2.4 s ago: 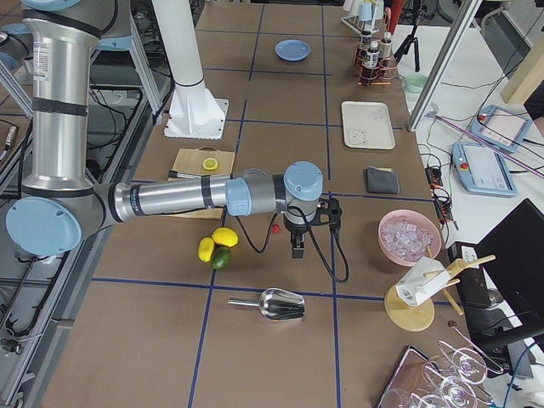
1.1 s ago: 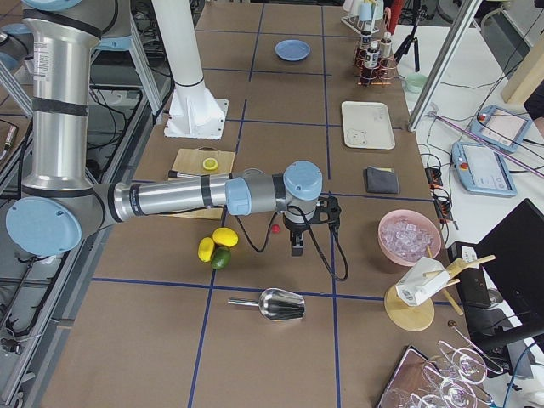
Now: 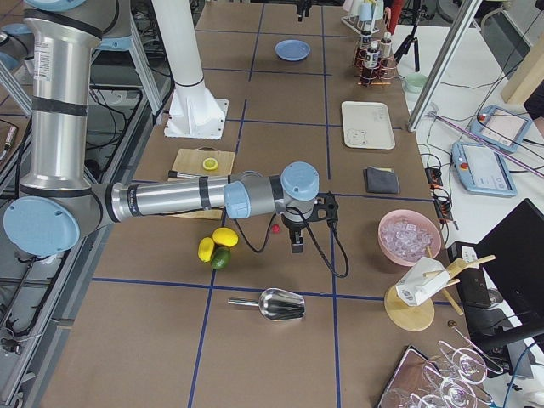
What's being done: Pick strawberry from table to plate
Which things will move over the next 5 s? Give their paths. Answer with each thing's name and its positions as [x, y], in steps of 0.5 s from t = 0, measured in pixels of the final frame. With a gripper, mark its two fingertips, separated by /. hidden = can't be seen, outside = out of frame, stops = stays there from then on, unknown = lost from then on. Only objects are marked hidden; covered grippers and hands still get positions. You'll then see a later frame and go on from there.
blue plate: [292, 50] [292, 50] [292, 50] [292, 50] [293, 51] [294, 53] [294, 60] [291, 76] [288, 91] [288, 102] [287, 112]
robot's left gripper: [307, 18]/[300, 22] [305, 32]/[300, 37] [305, 37]/[300, 43] [304, 40]/[299, 45] [302, 42]/[298, 47] [300, 46]/[299, 47] [300, 47]/[300, 47] [300, 51]/[299, 51] [290, 81]/[290, 82] [286, 104]/[286, 104] [286, 107]/[286, 107]
robot's right gripper: [293, 219]/[295, 247] [292, 219]/[295, 247] [292, 219]/[295, 247] [292, 218]/[295, 246] [292, 218]/[295, 245] [292, 218]/[295, 245] [291, 215]/[294, 243] [291, 213]/[294, 240] [290, 208]/[293, 235] stops

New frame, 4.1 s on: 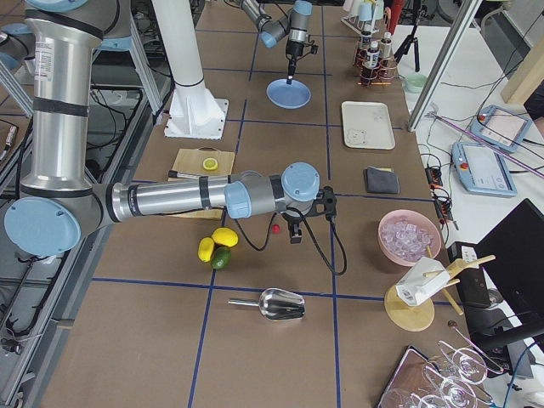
blue plate: [288, 94] [287, 103] [287, 113] [286, 119] stops
robot's left gripper: [289, 86]/[288, 86] [286, 104]/[286, 105] [286, 107]/[286, 107] [285, 108]/[285, 108] [285, 108]/[285, 109] [287, 102]/[287, 105] [290, 98]/[290, 100] stops
robot's right gripper: [290, 208]/[293, 235] [290, 206]/[292, 233] [289, 205]/[292, 233] [288, 203]/[292, 231] [290, 199]/[294, 226] [291, 195]/[296, 221] [286, 199]/[288, 222] [279, 207]/[279, 229] [274, 216]/[274, 237] [274, 219]/[275, 237] [275, 223]/[275, 237]

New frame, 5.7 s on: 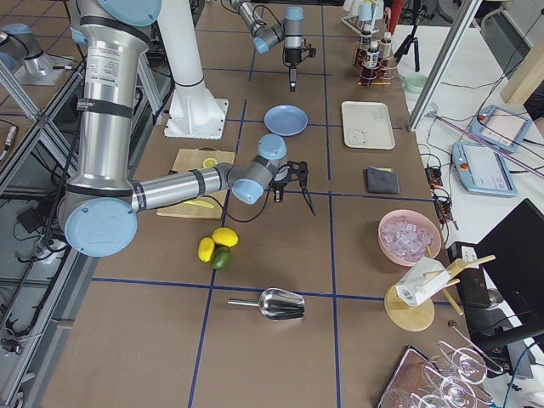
red strawberry: [279, 196] [279, 151] [281, 130] [283, 125] [284, 120] [285, 120] [285, 120] [286, 121] [286, 122] [286, 122] hidden
robot's left gripper: [292, 91]/[293, 93] [296, 84]/[296, 86] [298, 78]/[297, 80] [297, 74]/[295, 76] stops
robot's right gripper: [281, 191]/[280, 199] [286, 148]/[285, 155] [279, 116]/[276, 122] [284, 115]/[281, 120] [285, 119]/[282, 124] [286, 119]/[283, 123] [286, 121]/[283, 126] [287, 120]/[283, 126] [290, 111]/[282, 124] [291, 105]/[283, 120] [293, 131]/[287, 149]

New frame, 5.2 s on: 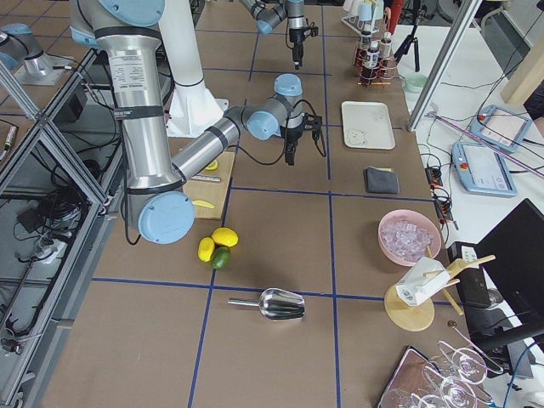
robot's left gripper: [301, 67]/[298, 70] [307, 38]/[302, 42] [310, 8]/[303, 14] outside outside outside outside outside outside outside outside
robot's right gripper: [295, 146]/[291, 164] [296, 185]/[296, 207] [295, 224]/[298, 252] [289, 238]/[293, 268] [291, 234]/[295, 264] [293, 232]/[296, 262] [294, 232]/[296, 262] [293, 232]/[295, 262] [293, 232]/[296, 262] [291, 234]/[293, 264] [290, 236]/[292, 266]

